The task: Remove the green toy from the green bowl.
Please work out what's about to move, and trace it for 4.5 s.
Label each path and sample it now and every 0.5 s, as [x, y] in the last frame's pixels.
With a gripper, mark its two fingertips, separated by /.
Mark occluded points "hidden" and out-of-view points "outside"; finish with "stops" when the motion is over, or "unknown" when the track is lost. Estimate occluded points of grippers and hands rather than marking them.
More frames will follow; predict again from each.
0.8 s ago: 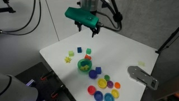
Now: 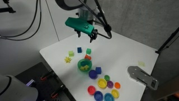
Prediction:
dark green toy: [83, 63] [83, 63] [83, 63] [83, 63] hidden hidden hidden hidden hidden [74, 61]
gripper: [90, 42]/[80, 37] [89, 49]/[80, 44] [88, 56]/[81, 51] [87, 63]/[81, 58] [86, 66]/[81, 60] [86, 66]/[81, 60] [85, 65]/[83, 62] [87, 63]/[84, 61] [83, 52]/[81, 50] [84, 49]/[78, 45]

